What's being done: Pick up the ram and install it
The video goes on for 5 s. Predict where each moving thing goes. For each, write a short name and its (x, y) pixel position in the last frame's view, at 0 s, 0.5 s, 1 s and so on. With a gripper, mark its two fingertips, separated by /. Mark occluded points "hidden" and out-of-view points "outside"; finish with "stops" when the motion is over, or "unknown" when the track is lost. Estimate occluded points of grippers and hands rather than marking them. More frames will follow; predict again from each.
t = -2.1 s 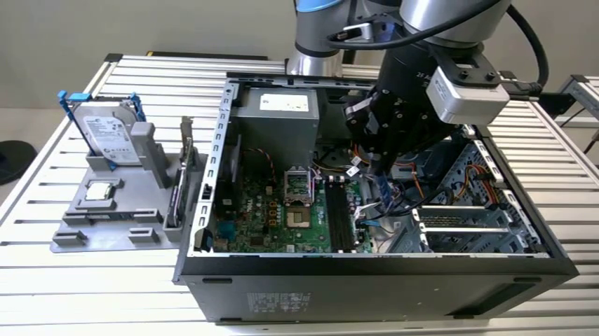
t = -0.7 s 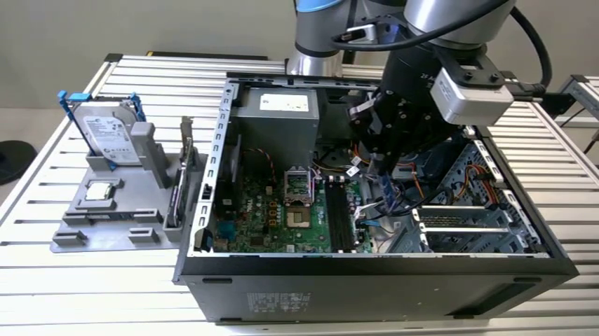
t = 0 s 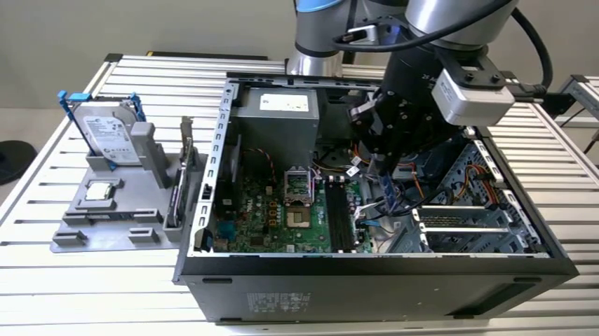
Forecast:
blue RAM stick: (385, 183) (385, 184) (385, 184) (385, 185) (384, 187) (384, 188) (383, 189) (382, 190) stops

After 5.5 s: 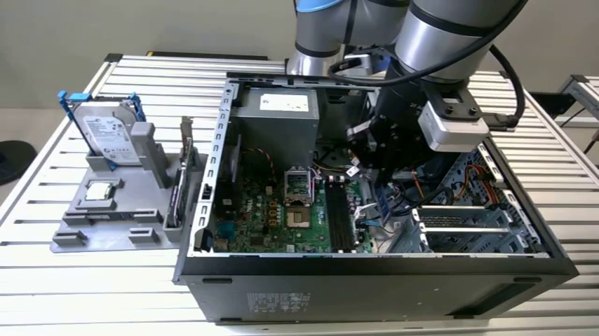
blue RAM stick: (379, 195) (378, 196) (377, 197) (376, 199) (376, 200) (375, 201) (375, 202) stops
gripper: (377, 183)/(377, 183) (376, 184)/(376, 184) (376, 184)/(376, 184) (375, 186)/(375, 186) (374, 189)/(374, 189) (373, 191)/(373, 191) (372, 191)/(372, 191) stops

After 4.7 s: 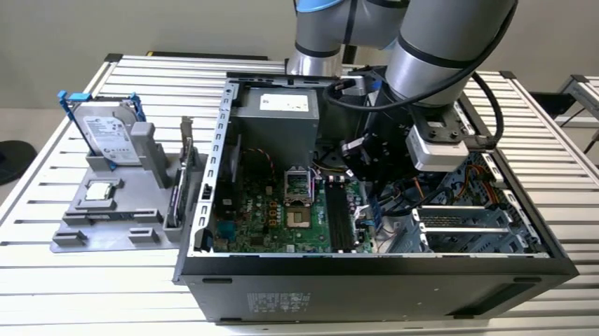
blue RAM stick: (373, 204) (370, 206) (367, 207) (364, 208) (360, 209) (357, 210) (356, 212) (355, 214) (354, 215) stops
gripper: (371, 193)/(371, 193) (370, 195)/(370, 195) (366, 197)/(366, 197) (361, 196)/(361, 196) (357, 198)/(357, 198) (356, 200)/(356, 200) (355, 200)/(355, 200) (354, 203)/(354, 203) (353, 205)/(353, 205) (352, 207)/(352, 207) (352, 209)/(352, 209)

